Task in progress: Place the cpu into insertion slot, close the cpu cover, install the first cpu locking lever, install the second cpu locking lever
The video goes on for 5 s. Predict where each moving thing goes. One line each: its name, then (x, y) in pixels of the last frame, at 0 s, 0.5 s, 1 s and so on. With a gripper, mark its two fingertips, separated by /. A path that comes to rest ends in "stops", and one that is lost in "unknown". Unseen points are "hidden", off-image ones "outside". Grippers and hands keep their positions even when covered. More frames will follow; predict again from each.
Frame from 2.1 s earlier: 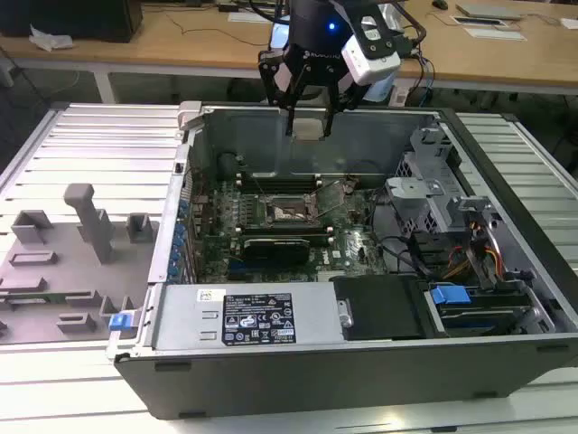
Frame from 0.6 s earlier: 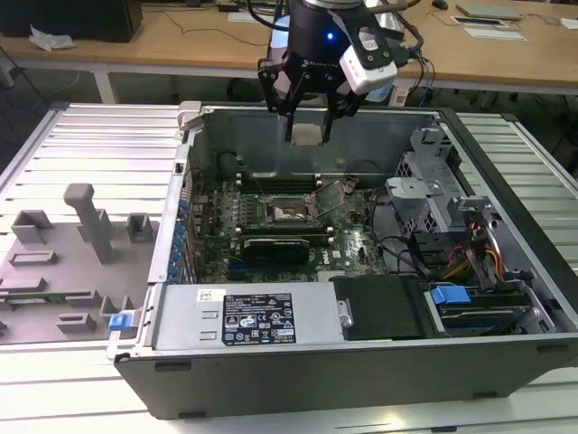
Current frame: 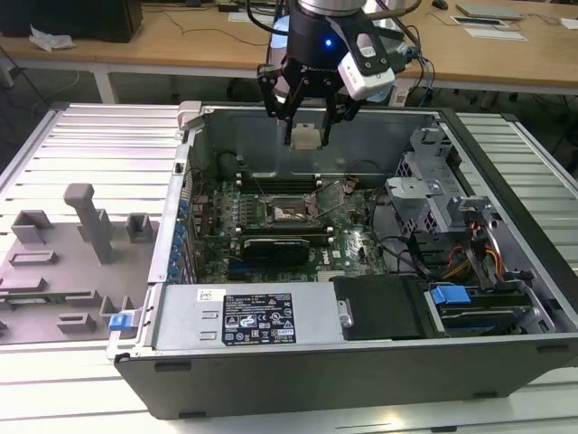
silver square CPU: (305, 139) (304, 148) (303, 154) (302, 159) (301, 163) (300, 168) (300, 174) (299, 176) (299, 179) (299, 181) (299, 184)
gripper: (321, 145)/(290, 144) (320, 150)/(290, 149) (318, 158)/(289, 158) (317, 163)/(288, 162) (316, 167)/(287, 166) (315, 172)/(287, 171) (315, 177)/(286, 176) (314, 179)/(286, 178) (313, 182)/(285, 182) (312, 188)/(285, 187) (312, 190)/(285, 189)

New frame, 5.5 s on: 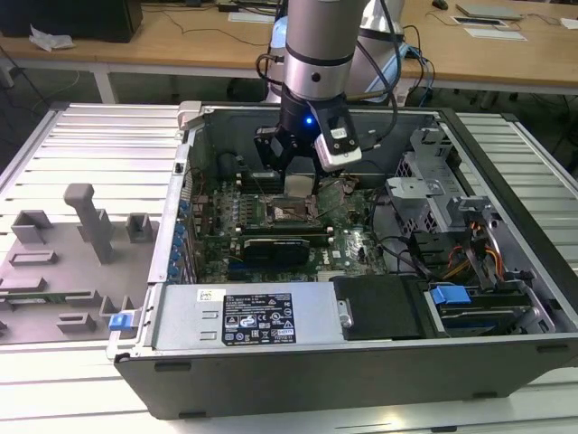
gripper: (313, 192)/(286, 188) (314, 193)/(288, 187) (315, 194)/(289, 187) (316, 196)/(291, 186) (316, 197)/(292, 186) (316, 199)/(294, 185) (316, 200)/(296, 185) (316, 201)/(297, 185) (316, 203)/(299, 186) (315, 205)/(301, 187) (314, 208)/(304, 189)

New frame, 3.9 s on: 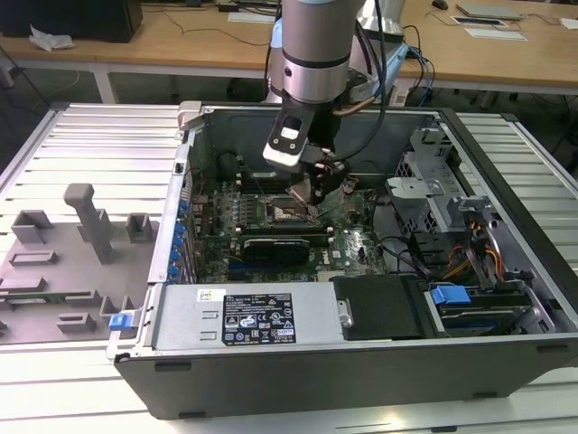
silver square CPU: (304, 191) (305, 192) (306, 194) (307, 195) (308, 197) (306, 198) (305, 198) (303, 199) (301, 200) (298, 201) (295, 203)
gripper: (316, 202)/(299, 186) (315, 205)/(301, 187) (314, 207)/(303, 189) (313, 209)/(305, 190) (312, 211)/(307, 192) (311, 213)/(309, 193) (308, 214)/(307, 195) (306, 213)/(304, 194) (301, 211)/(299, 192) (297, 210)/(294, 191) (294, 212)/(292, 194)

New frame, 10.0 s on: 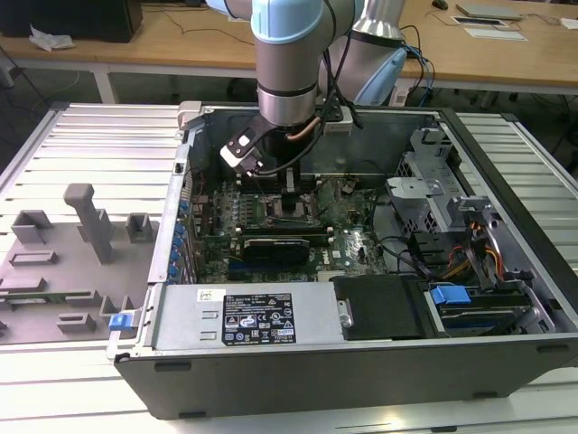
gripper: (290, 213)/(289, 201) (290, 207)/(290, 207) (290, 207)/(290, 207) (291, 199)/(291, 199) (292, 192)/(292, 192) (293, 187)/(293, 187) (293, 187)/(293, 187) (293, 187)/(293, 187) (293, 185)/(293, 185) (297, 183)/(297, 182) (312, 183)/(312, 182)

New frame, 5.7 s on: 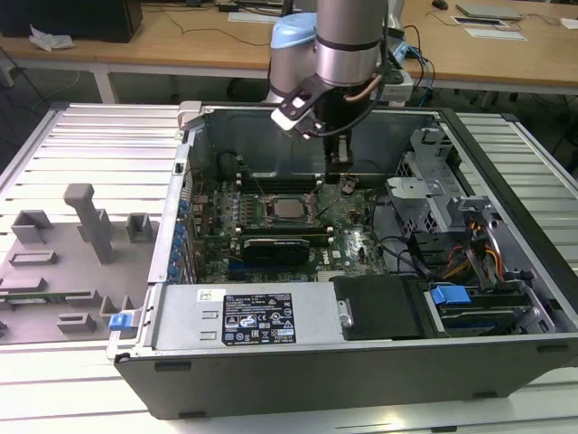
metal CPU cover frame: (326, 196) (326, 196) (326, 196) (325, 196) (322, 195) (318, 195) (313, 195) (299, 202) (290, 208) stops
gripper: (332, 182)/(332, 182) (347, 182)/(347, 182) (349, 186)/(349, 185) (349, 188)/(349, 188) (343, 188)/(343, 188) (341, 188)/(341, 188) (331, 188)/(331, 188) (320, 188)/(320, 188) (317, 188)/(317, 188) (308, 191)/(308, 190) (295, 198)/(295, 198)

